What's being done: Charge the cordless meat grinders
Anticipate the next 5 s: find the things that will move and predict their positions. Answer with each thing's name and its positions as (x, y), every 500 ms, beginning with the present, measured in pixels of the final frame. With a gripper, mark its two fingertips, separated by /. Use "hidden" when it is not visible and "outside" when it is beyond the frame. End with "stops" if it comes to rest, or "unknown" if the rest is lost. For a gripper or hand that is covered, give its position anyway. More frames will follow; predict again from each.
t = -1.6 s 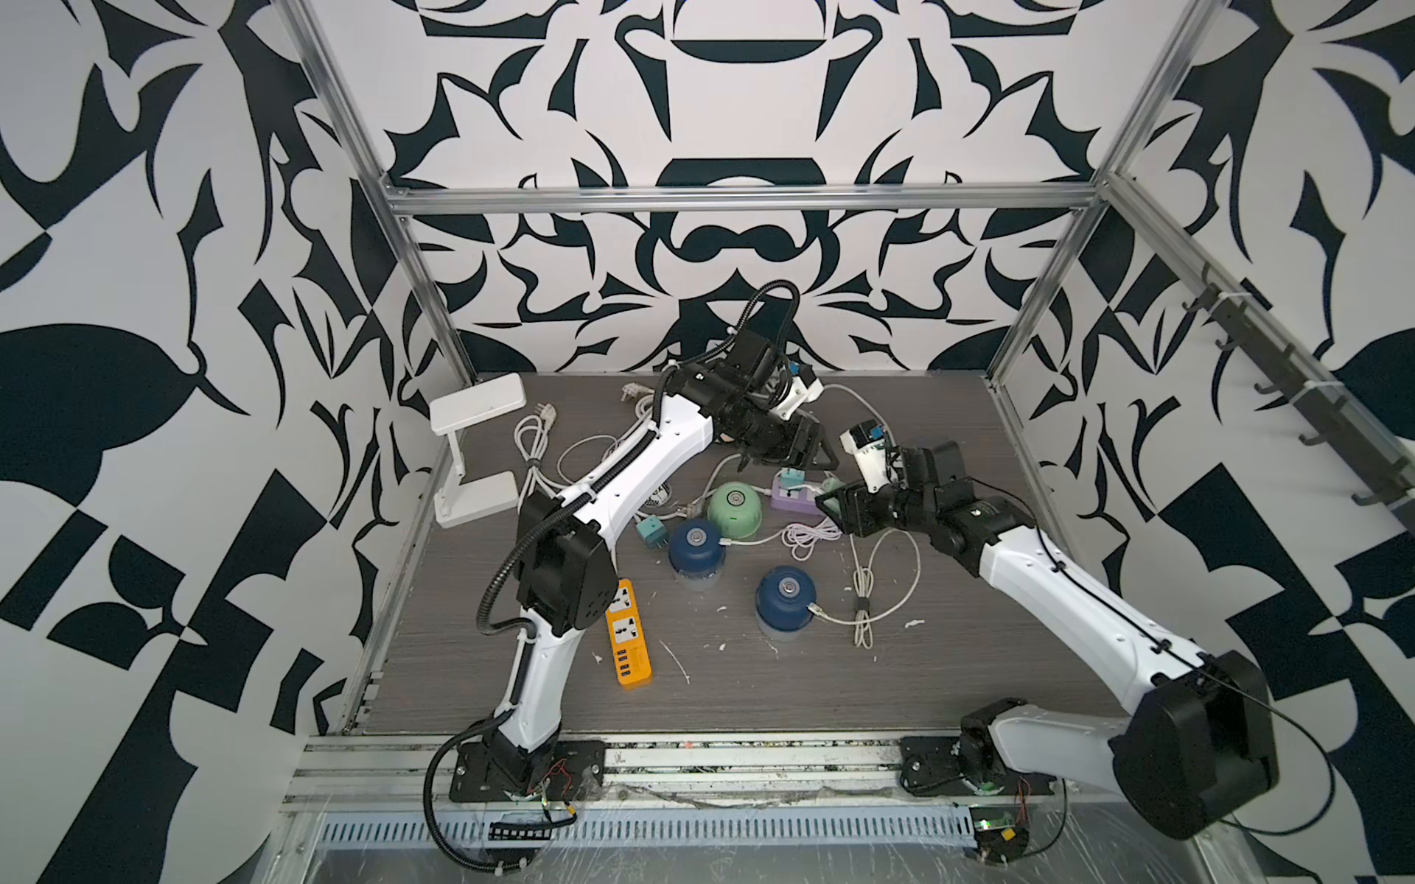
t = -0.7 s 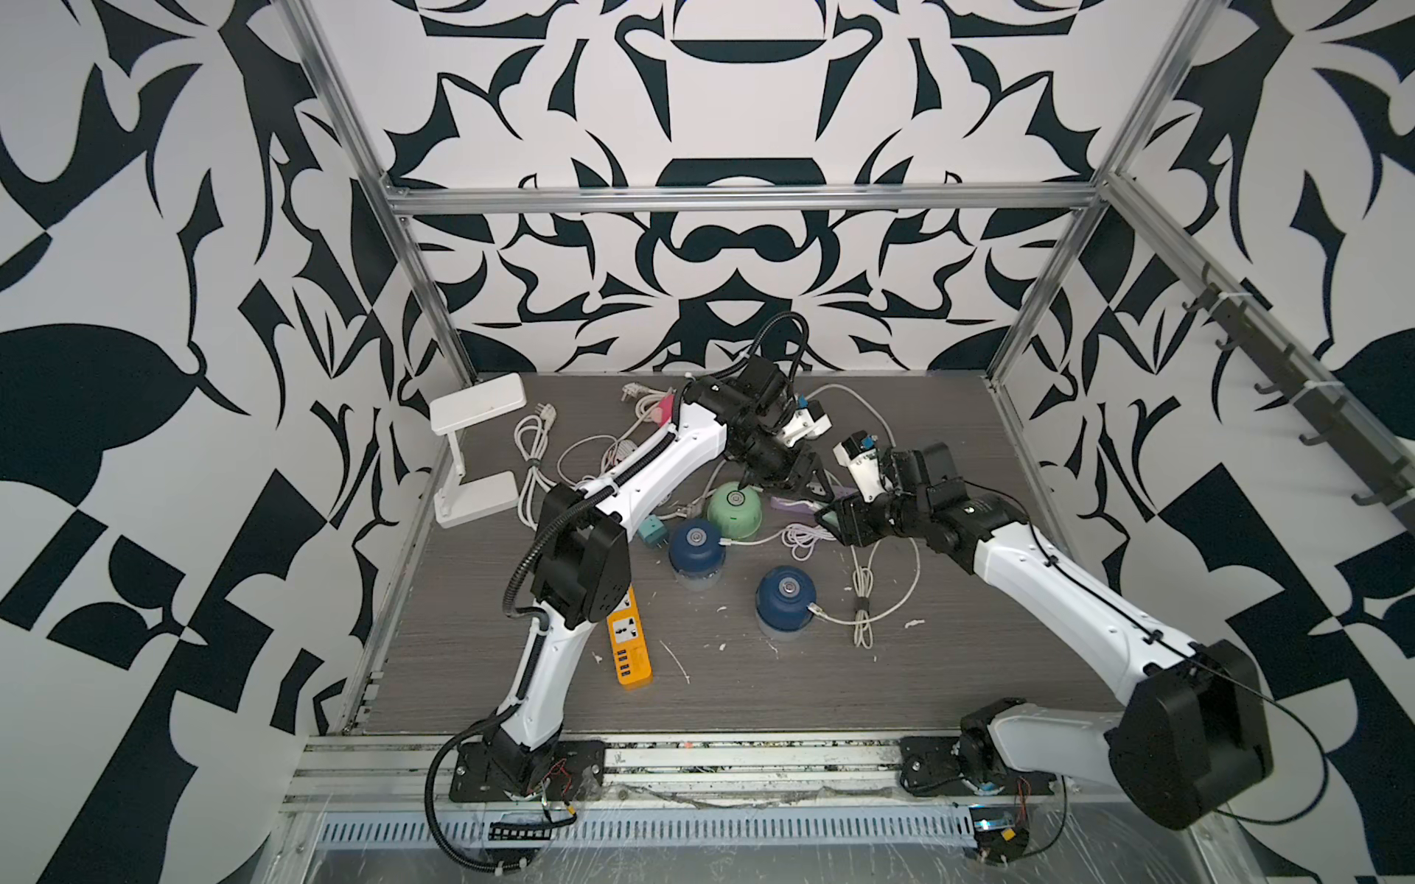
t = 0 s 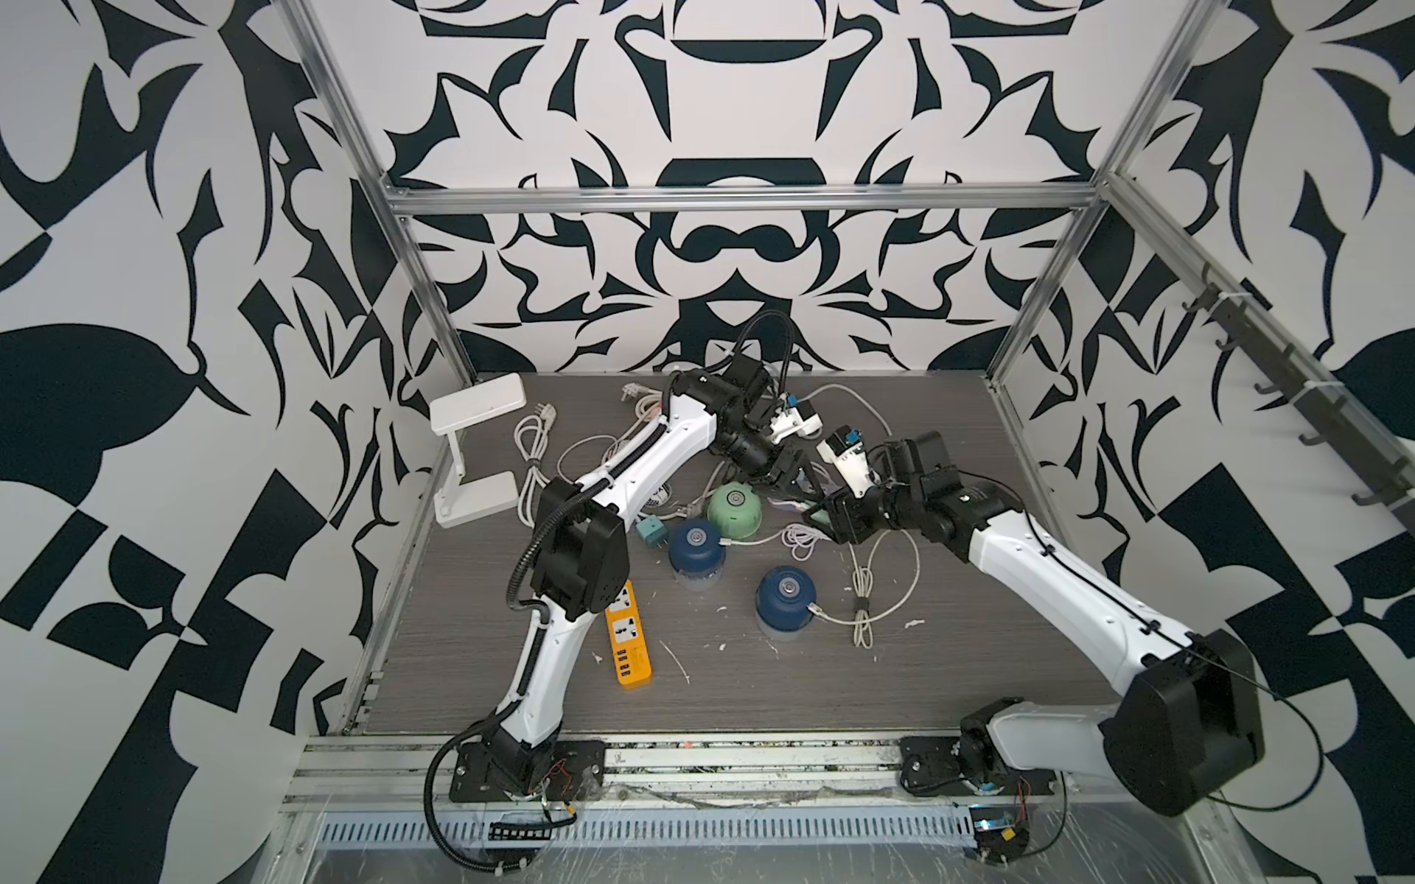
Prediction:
mint green charger adapter: (818, 515) (815, 506) (812, 496) (809, 495) (807, 495) hidden (825, 429) (836, 436) (834, 370) (822, 383) (815, 387)
robot's left gripper: (806, 503)/(822, 503) (803, 507)/(813, 507) (796, 497)/(814, 493) (796, 491)/(812, 485) (802, 496)/(811, 493) (803, 498)/(812, 495) (807, 471)/(817, 466) (826, 441)/(836, 434) (827, 376)/(832, 367) (813, 390)/(816, 381) (811, 389)/(813, 380)
robot's right gripper: (808, 513)/(830, 499) (805, 516)/(826, 502) (803, 508)/(825, 493) (799, 494)/(820, 480) (794, 497)/(815, 481) (795, 492)/(825, 473) (854, 442)/(890, 437) (882, 469)/(900, 482) (870, 413)/(873, 427) (855, 388)/(854, 402) (834, 377)/(835, 390)

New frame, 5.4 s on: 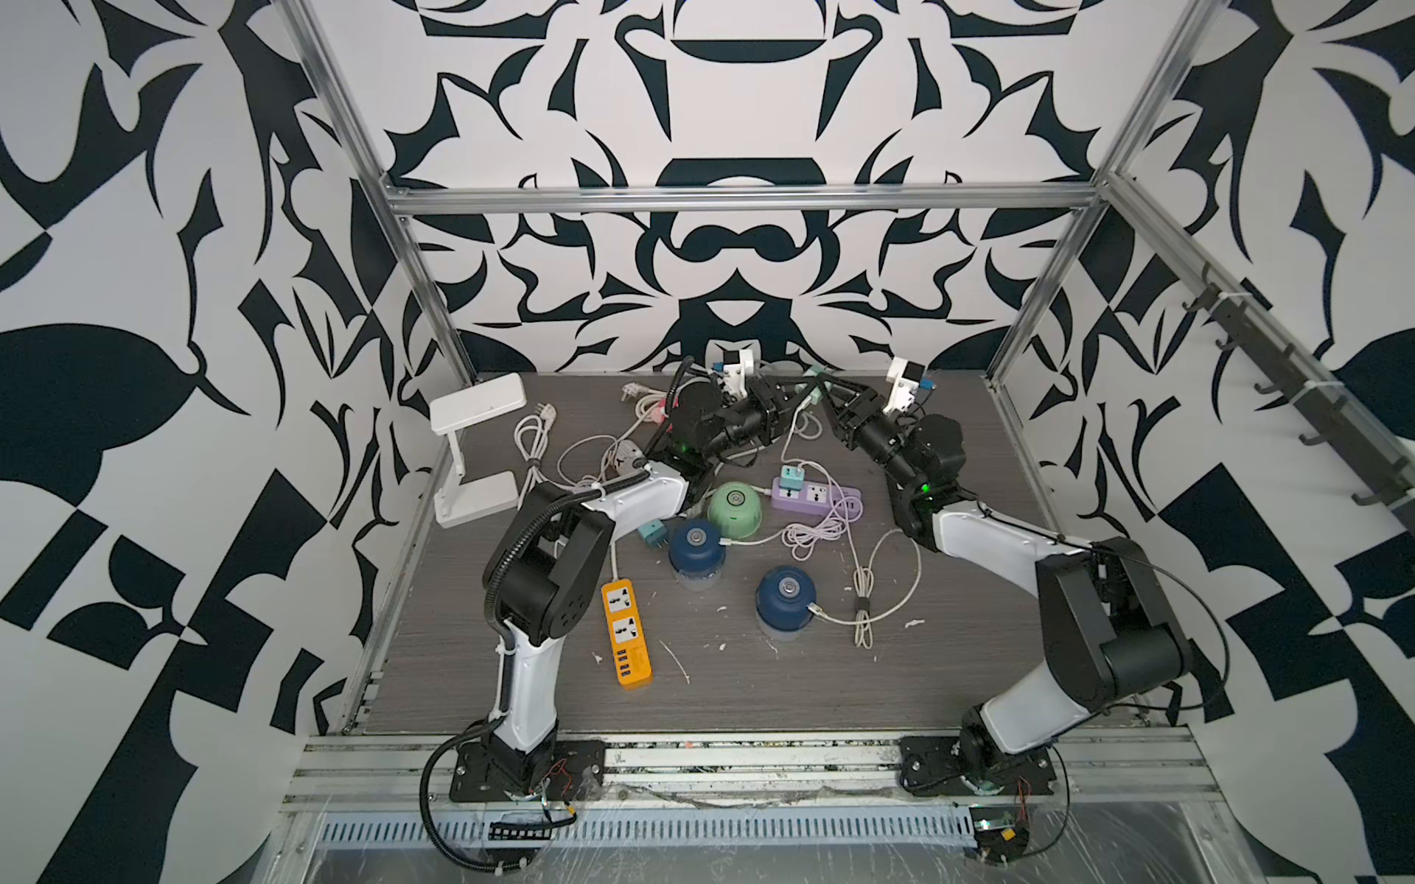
mint green charger adapter: (809, 393) (811, 391) (808, 395) (805, 414) (803, 438) (801, 455) (797, 463) (795, 417) (785, 365) (775, 348) (776, 350)
robot's left gripper: (811, 390)/(813, 381) (810, 391)/(812, 382) (810, 390)/(812, 379) (776, 410)/(785, 391) (784, 443)/(786, 433) (791, 452)/(792, 446) (791, 462)/(793, 458) (795, 446)/(797, 442) (774, 364)/(773, 359) stops
robot's right gripper: (823, 377)/(823, 387) (824, 375)/(825, 387) (822, 375)/(822, 381) (812, 382)/(815, 386) (804, 430)/(807, 432) (801, 436)/(804, 439) (796, 445)/(799, 448) (795, 428)/(806, 434) (815, 375)/(819, 382) (789, 356)/(790, 361) (782, 354)/(783, 356)

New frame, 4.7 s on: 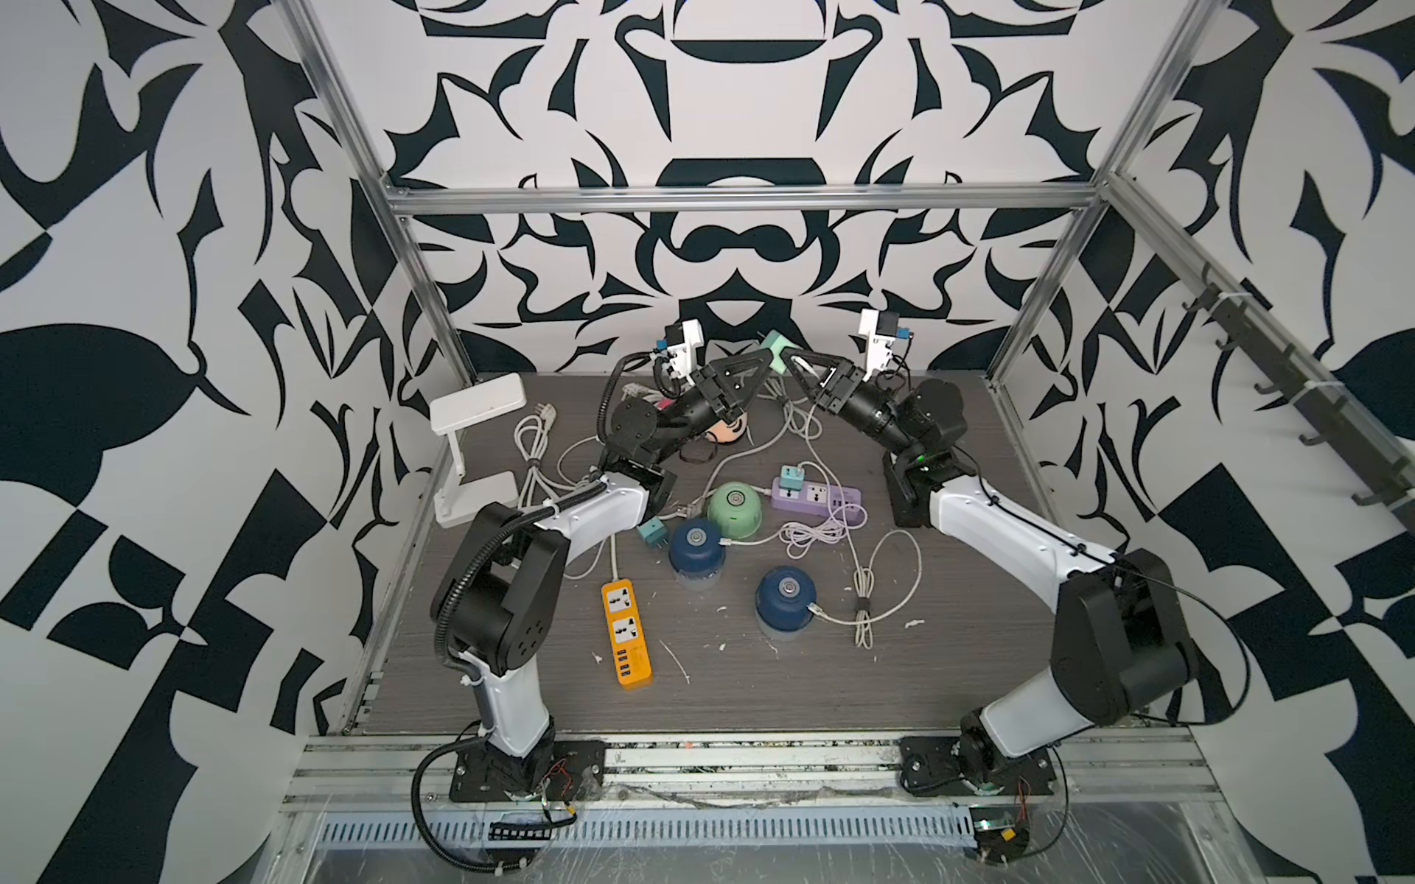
mint green charger adapter: (776, 349) (776, 351) (842, 371) (904, 477) (926, 462) (921, 470) (917, 475) (917, 478) (920, 480) (933, 474) (947, 464)
black power strip: (904, 486) (904, 486) (904, 486) (904, 486) (904, 486) (904, 486) (904, 486) (905, 488) (911, 488) (924, 483) (937, 473)
robot's left gripper: (772, 360)/(770, 355) (772, 363)/(771, 359) (718, 405)/(733, 381) (721, 500)/(759, 497) (724, 510)/(765, 510) (725, 511)/(765, 512) (725, 514)/(765, 514) (725, 514)/(765, 515) (727, 516)/(765, 517) (707, 535)/(745, 538) (709, 554)/(748, 561)
robot's right gripper: (785, 354)/(786, 358) (780, 355)/(781, 357) (841, 368)/(849, 372) (896, 470)/(910, 469) (916, 456)/(930, 456) (910, 471)/(923, 470) (911, 472)/(924, 472) (911, 467)/(923, 467) (908, 477)/(921, 477) (923, 471)/(936, 471) (936, 453)/(958, 457)

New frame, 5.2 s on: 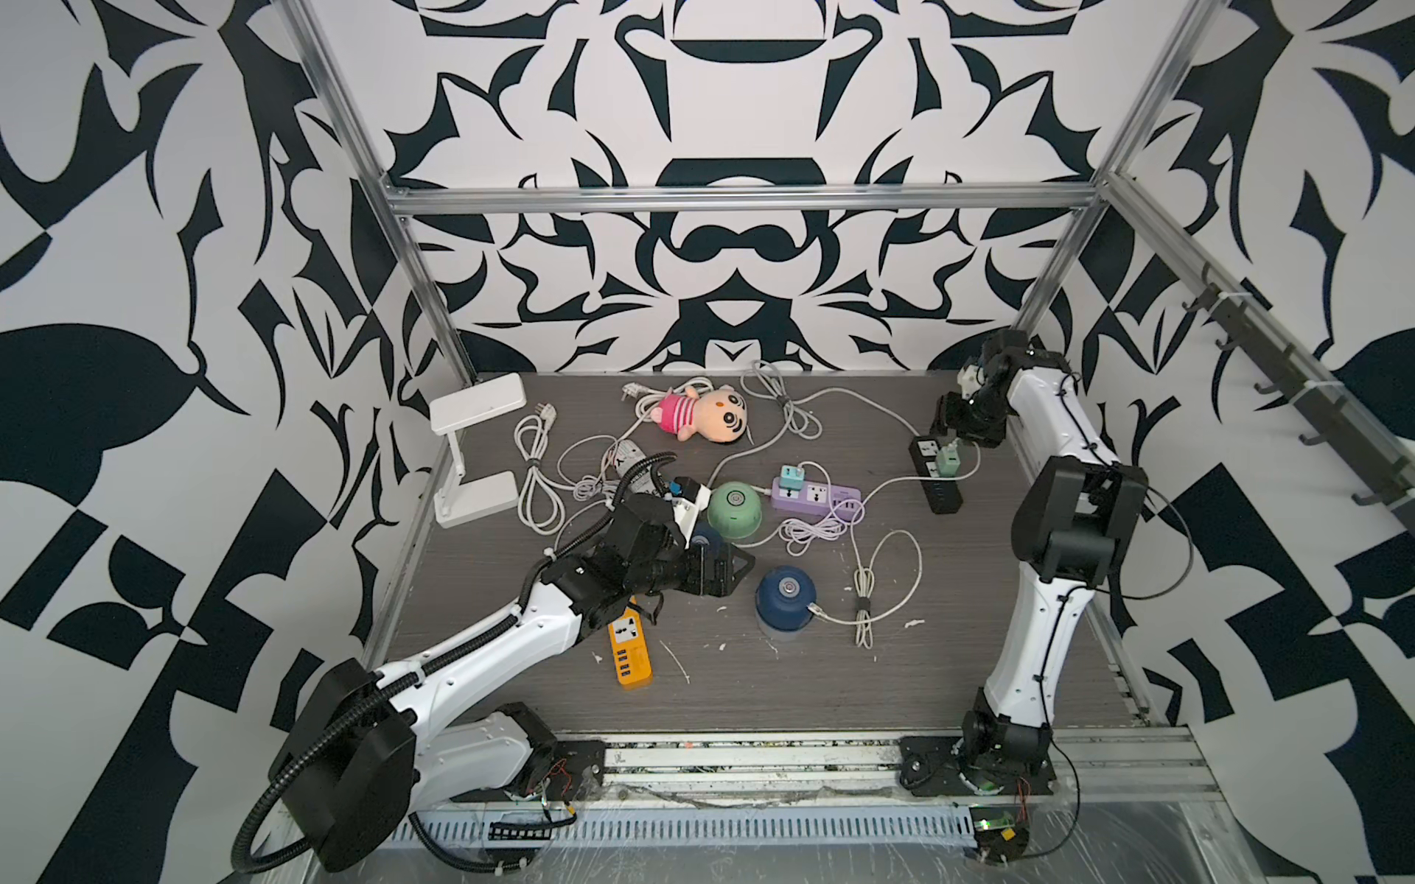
blue cordless meat grinder: (696, 548) hidden (692, 548) (692, 548) (692, 548) (692, 553) (693, 558) (702, 569) (713, 583) stops
blue cordless meat grinder: (785, 599) (785, 599) (785, 599) (785, 599) (788, 599) hidden hidden hidden hidden (820, 586) (820, 586)
robot's left gripper: (708, 553)/(751, 561) (694, 535)/(743, 542) (625, 507)/(675, 498) (611, 525)/(660, 507) (632, 530)/(677, 511) (659, 533)/(700, 517) (678, 542)/(718, 528) (689, 553)/(728, 541) (704, 565)/(744, 552) (683, 540)/(733, 531) (621, 516)/(672, 501)
robot's right gripper: (933, 434)/(963, 442) (922, 397)/(954, 404) (757, 477)/(785, 465) (696, 572)/(716, 559) (707, 602)/(728, 588) (735, 608)/(757, 595) (752, 608)/(776, 596) (760, 608)/(786, 596) (757, 584)/(791, 571) (771, 534)/(811, 528) (778, 493)/(824, 491)

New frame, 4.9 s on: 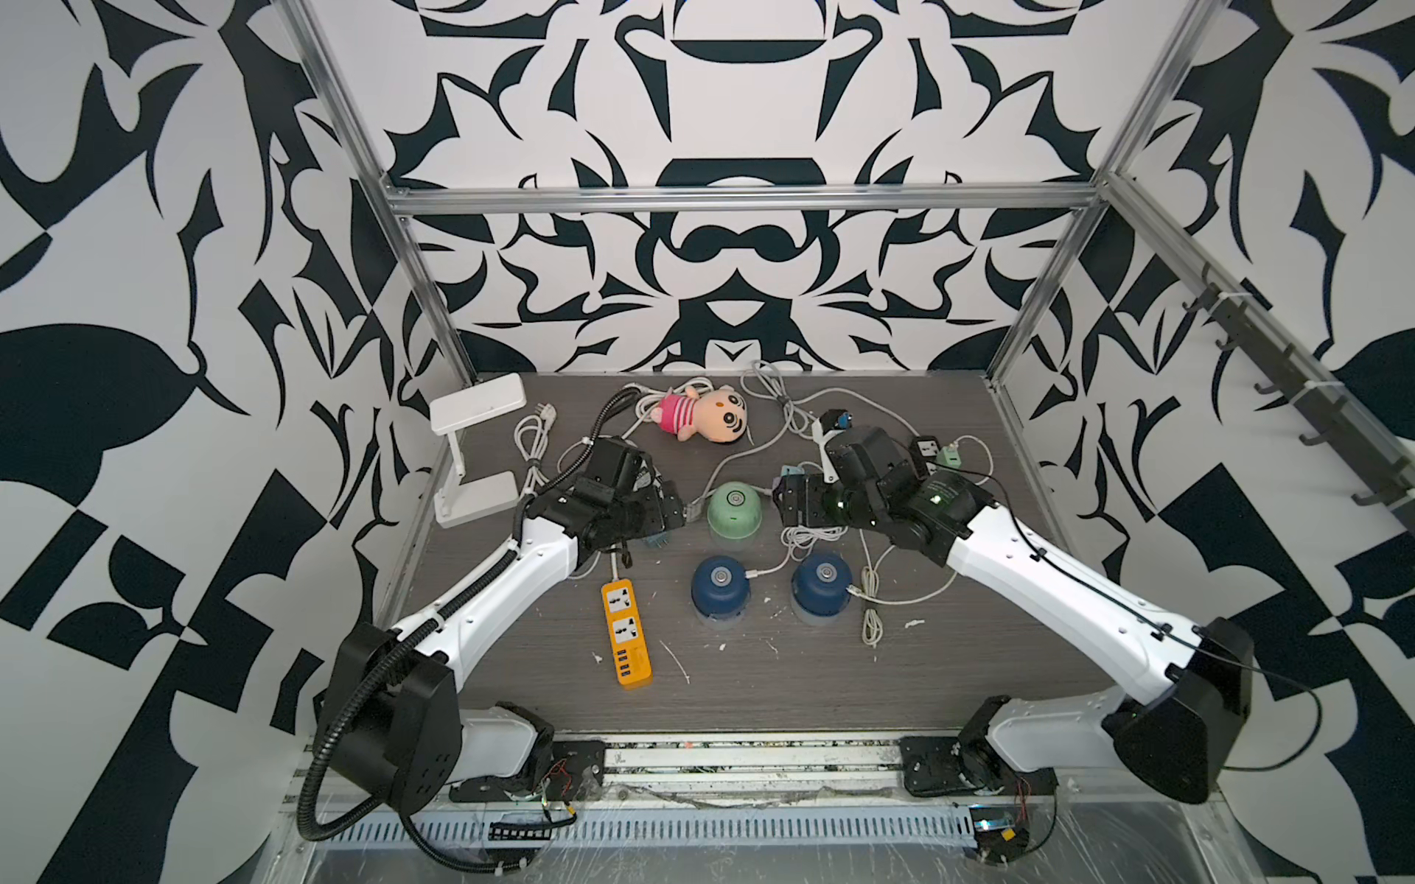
white power plug with cord: (544, 418) hidden hidden hidden (597, 486) (597, 486) (608, 482) (627, 481) (639, 486) stops
robot's left gripper: (630, 521)/(682, 507) (589, 500)/(625, 485) (579, 444)/(602, 435) (594, 462)/(610, 458) (605, 469)/(613, 467) (604, 468)/(605, 467) (617, 432)/(617, 432) (700, 442)/(701, 441) (705, 448)/(706, 448) (710, 453)/(710, 453) (683, 455)/(714, 440)
robot's right gripper: (773, 495)/(826, 493) (756, 510)/(778, 506) (726, 521)/(748, 515) (721, 517)/(742, 512) (720, 517)/(740, 512) (721, 516)/(740, 512) (709, 502)/(733, 498) (686, 477)/(705, 479) (695, 470)/(707, 472) stops

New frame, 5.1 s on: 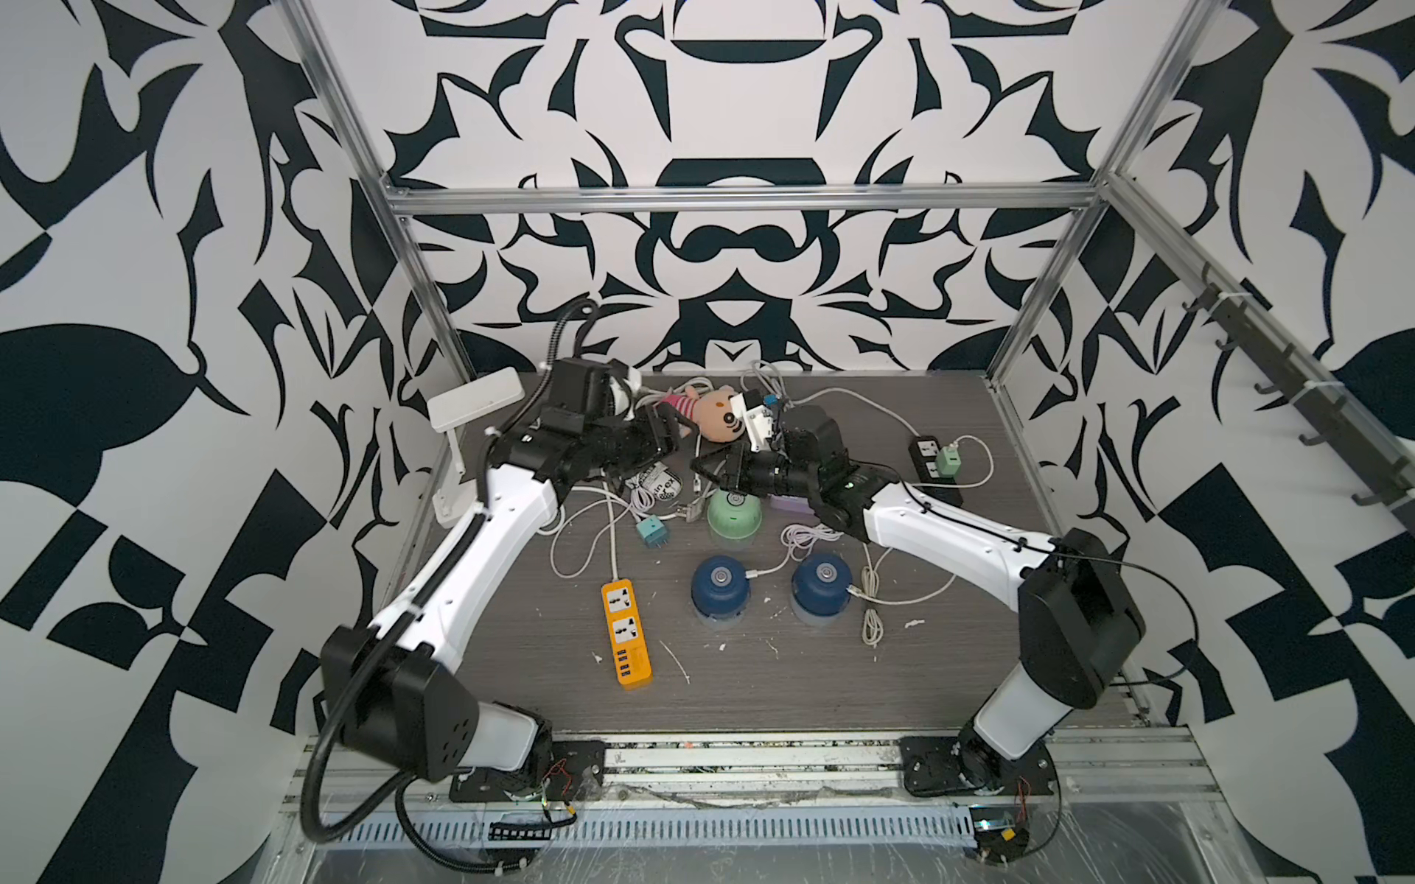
robot's left gripper: (667, 449)/(698, 432) (669, 447)/(676, 431) (673, 425)/(674, 412) (692, 427)/(693, 418) (694, 420)/(694, 417) (694, 421)/(694, 419) (680, 424)/(681, 422) (670, 448)/(672, 446) (668, 463)/(669, 462) (654, 489)/(656, 488) (651, 505)/(652, 504)
robot's right gripper: (696, 465)/(696, 465) (698, 418)/(698, 418) (702, 396)/(702, 396) (701, 397)/(701, 397) (701, 399)/(701, 399) (703, 404)/(703, 404) (735, 432)/(754, 450) (803, 456)/(862, 462) (860, 454)/(920, 454) (737, 485)/(765, 462) (684, 521)/(690, 502)

